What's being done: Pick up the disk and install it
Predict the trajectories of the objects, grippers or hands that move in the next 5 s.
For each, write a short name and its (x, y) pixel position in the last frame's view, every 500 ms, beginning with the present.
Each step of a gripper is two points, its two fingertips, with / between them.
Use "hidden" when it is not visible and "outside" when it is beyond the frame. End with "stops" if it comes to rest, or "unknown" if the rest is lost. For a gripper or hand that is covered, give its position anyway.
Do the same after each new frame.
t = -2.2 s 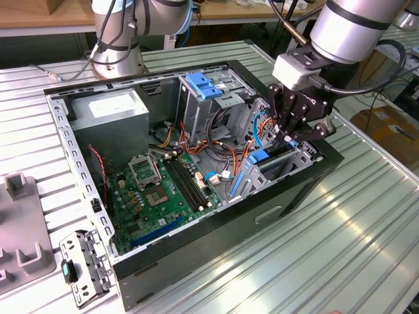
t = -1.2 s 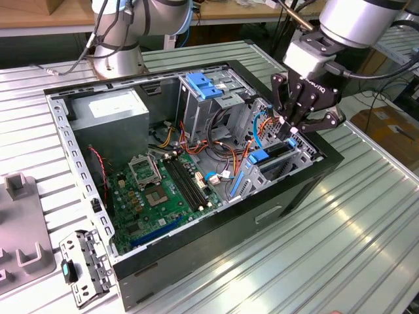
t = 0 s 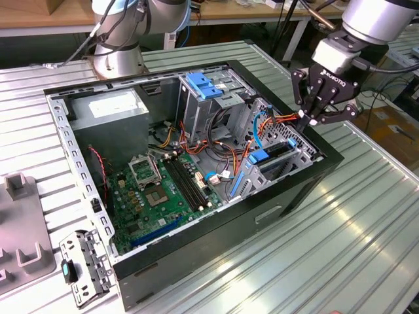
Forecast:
black SATA power cable connector: (301, 125) (301, 122) (301, 119) (301, 116) stops
gripper: (302, 127)/(303, 128) (303, 126)/(303, 126) (303, 124)/(304, 124) (305, 120)/(305, 120) (302, 115)/(303, 115) (300, 111)/(300, 111) (299, 112)/(300, 112) (299, 112)/(299, 113) (298, 112)/(301, 114) (296, 112)/(303, 114) (295, 112)/(305, 115)

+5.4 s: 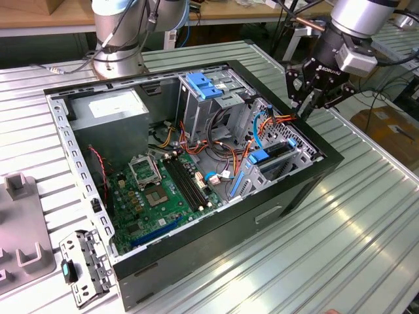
black SATA power cable connector: (301, 116) (301, 114) (301, 112) (298, 113) (296, 114) (295, 114) (295, 115) (293, 117) (292, 117) stops
gripper: (294, 114)/(304, 116) (295, 116)/(302, 117) (299, 111)/(303, 112) (299, 111)/(302, 112) (294, 113)/(298, 114) (293, 113)/(297, 114) (293, 114)/(297, 115) (292, 114)/(295, 116) stops

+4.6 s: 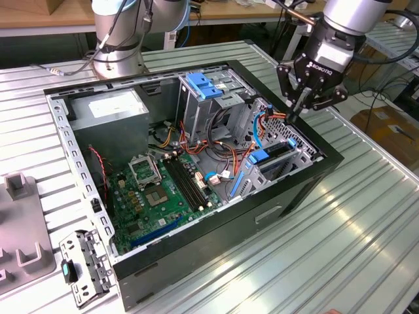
black SATA power cable connector: (291, 118) (290, 118) (289, 119) (288, 120) (286, 120) (285, 121) (283, 122) (282, 122) (279, 124) (277, 127) (278, 128)
gripper: (290, 115)/(294, 117) (290, 115)/(293, 117) (287, 116)/(291, 118) (286, 117)/(290, 119) (286, 117)/(289, 119) (284, 118)/(288, 120) (283, 119)/(286, 122) (282, 121)/(285, 123) (278, 122)/(281, 125) stops

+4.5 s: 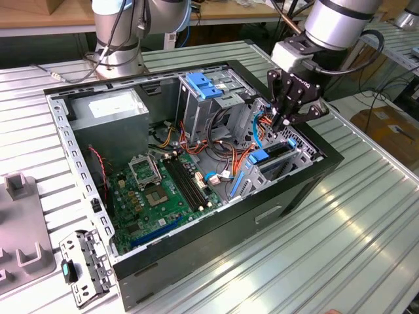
black SATA power cable connector: (277, 127) (278, 128) (278, 129) (279, 130) (279, 132) (278, 133) (277, 134) (276, 136) (277, 137) stops
gripper: (277, 125)/(280, 127) (277, 125)/(280, 128) (278, 126)/(281, 128) (280, 127)/(282, 130) (278, 130)/(281, 133) (279, 132)/(281, 134) (279, 133)/(282, 135) (278, 134)/(280, 137) (278, 136)/(281, 138) stops

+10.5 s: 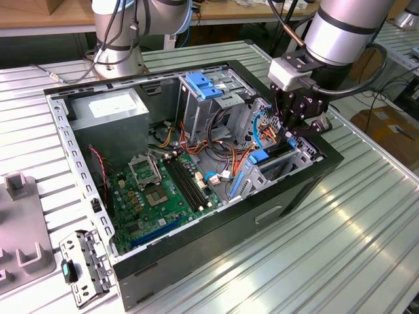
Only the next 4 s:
gripper: (282, 138)/(284, 140) (283, 139)/(283, 139) (283, 139)/(283, 139) (283, 139)/(283, 139) (281, 139)/(282, 139) (284, 134)/(284, 135) (287, 126)/(287, 126) (286, 117)/(286, 118) (280, 112)/(280, 112)

